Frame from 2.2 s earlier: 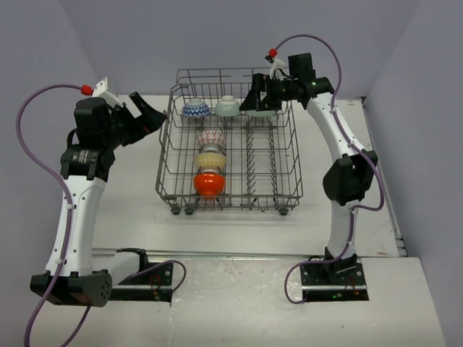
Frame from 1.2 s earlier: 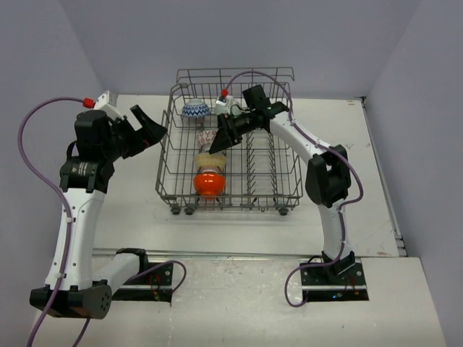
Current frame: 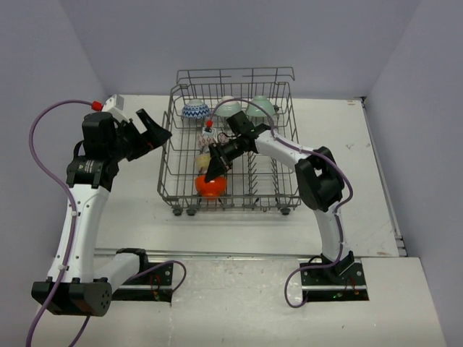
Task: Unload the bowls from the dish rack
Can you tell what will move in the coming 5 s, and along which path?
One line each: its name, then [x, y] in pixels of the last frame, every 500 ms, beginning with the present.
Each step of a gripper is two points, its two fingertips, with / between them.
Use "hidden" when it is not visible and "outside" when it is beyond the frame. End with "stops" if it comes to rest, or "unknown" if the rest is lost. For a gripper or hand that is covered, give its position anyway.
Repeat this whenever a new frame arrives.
orange bowl: [211, 186] [213, 187] [208, 182] [203, 172] [206, 153] [255, 126] [318, 120] [345, 129] [349, 149] [349, 157] [349, 157]
robot's left gripper: [149, 144]/[170, 133] [149, 143]/[170, 132] [149, 141]/[170, 130] [148, 144]/[168, 132] [148, 145]/[168, 134] [148, 147]/[168, 135] [144, 145]/[164, 133] [139, 139]/[160, 126] [140, 137]/[161, 125] [158, 135]/[177, 127] [171, 121]/[189, 122]
robot's right gripper: [206, 181]/[206, 181] [206, 181]/[206, 181] [199, 177]/[200, 177] [197, 159]/[197, 159] [197, 141]/[197, 141] [237, 120]/[238, 120] [318, 98]/[318, 98] [335, 136]/[336, 137] [339, 146]/[340, 146] [332, 151]/[339, 154] [329, 139]/[342, 145]

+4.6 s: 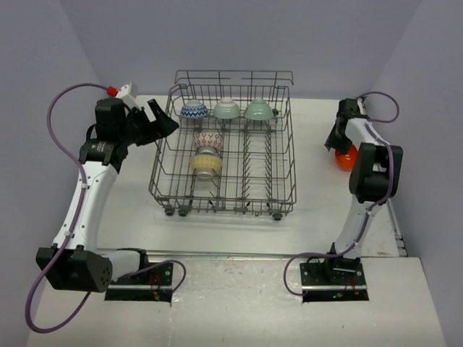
robot's left gripper: [158, 132]/[178, 125] [184, 120]/[200, 124] [200, 128]/[210, 133] [207, 152]/[214, 156] [206, 156]/[212, 158] [206, 158]/[210, 160] [202, 159]/[212, 163] [196, 147]/[209, 152] [162, 97]/[190, 102] [153, 96]/[183, 100] [144, 113]/[173, 112]
robot's right gripper: [331, 150]/[339, 154] [327, 127]/[342, 134] [303, 128]/[320, 133] [293, 139]/[310, 143] [290, 143]/[307, 146] [289, 148]/[305, 151] [286, 146]/[302, 149] [280, 143]/[298, 147] [273, 128]/[296, 129] [244, 110]/[261, 102] [218, 134]/[225, 129]

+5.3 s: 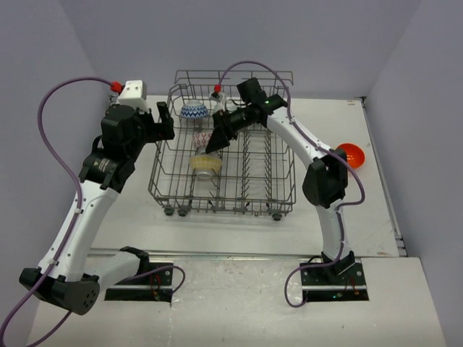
yellow patterned bowl: [205, 166] [205, 164] [205, 164] [205, 165] [205, 165] [206, 168] [205, 169] [202, 165] [198, 152] [214, 158] [229, 137]
robot's left gripper: [143, 120]/[172, 119] [143, 129]/[172, 128] [145, 133]/[173, 132] [147, 134]/[175, 134] [149, 134]/[177, 134] [152, 133]/[179, 133] [157, 134]/[184, 134] [164, 141]/[189, 142] [167, 121]/[192, 121] [171, 116]/[195, 113] [180, 113]/[201, 110]
robot's right gripper: [207, 151]/[211, 146] [203, 160]/[207, 157] [202, 158]/[207, 154] [201, 151]/[205, 146] [202, 158]/[206, 155] [204, 162]/[204, 162] [199, 164]/[199, 164] [193, 156]/[193, 156] [194, 140]/[194, 140] [217, 150]/[217, 150] [224, 130]/[224, 130]

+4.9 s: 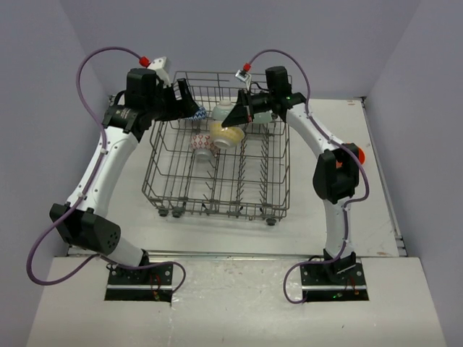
yellow patterned bowl: [227, 134] [235, 145] [243, 146] [239, 150] [232, 150] [230, 157] [231, 164] [229, 167] [227, 168] [226, 167] [217, 158]
robot's left gripper: [176, 111]/[198, 108] [196, 120]/[211, 113] [207, 129]/[218, 118] [214, 144]/[225, 132] [219, 149]/[228, 138] [218, 155]/[225, 147] [216, 170]/[224, 163] [218, 178]/[226, 172] [221, 178]/[224, 176] [220, 176]/[223, 175] [219, 167]/[222, 166]
robot's right gripper: [222, 126]/[222, 126] [227, 142]/[227, 142] [232, 143]/[232, 143] [226, 150]/[226, 150] [218, 149]/[218, 149] [217, 161]/[217, 161] [222, 173]/[222, 173] [218, 175]/[218, 174] [215, 177]/[215, 177] [214, 179]/[216, 175] [204, 166]/[222, 140]

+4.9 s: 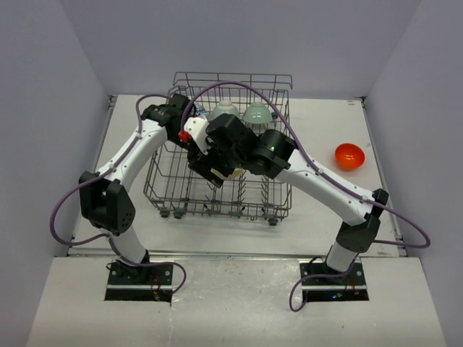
yellow patterned bowl: [225, 163] [172, 128] [137, 126] [121, 138] [115, 147] [120, 158] [124, 160] [124, 160] [124, 164] stops
robot's left gripper: [221, 170]/[223, 168] [170, 137]/[172, 135] [130, 138]/[132, 135] [113, 149]/[114, 148] [110, 159]/[110, 158] [115, 171]/[116, 170] [120, 173]/[120, 172] [120, 172]/[121, 171] [120, 177]/[121, 176] [117, 178]/[120, 172] [113, 184]/[124, 164]
robot's right gripper: [208, 175]/[221, 151] [210, 124]/[233, 107] [209, 140]/[219, 134] [215, 129]/[221, 123] [216, 126]/[218, 122] [215, 125]/[215, 122] [211, 133]/[211, 130] [210, 141]/[210, 140] [208, 145]/[208, 144] [205, 148]/[205, 147] [204, 146]/[204, 146]

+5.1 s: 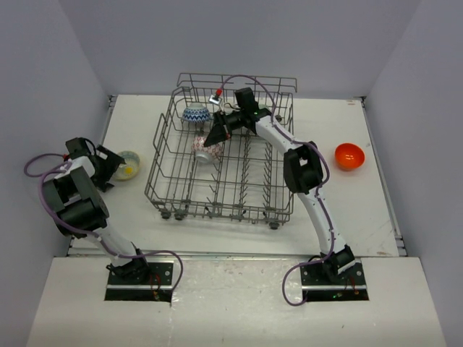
red and white patterned bowl: [207, 149] [205, 145] [199, 133] [210, 135] [221, 138] [229, 142] [231, 142] [232, 143] [232, 146] [233, 147] [235, 141]
robot's left gripper: [113, 184]/[124, 164] [108, 181]/[120, 161] [103, 174]/[115, 154] [125, 116]/[137, 102] [178, 119]/[191, 107] [198, 129]/[208, 121] [214, 143]/[225, 135] [219, 146]/[224, 143] [222, 151]/[224, 149] [227, 156]/[228, 155] [232, 149]/[233, 149]
robot's right gripper: [204, 146]/[204, 146] [200, 138]/[200, 139] [199, 130]/[199, 130] [202, 129]/[202, 129] [216, 143]/[216, 143] [215, 146]/[215, 146] [218, 145]/[218, 145] [219, 149]/[219, 148] [219, 155]/[219, 154] [215, 161]/[219, 153] [208, 157]/[224, 135]

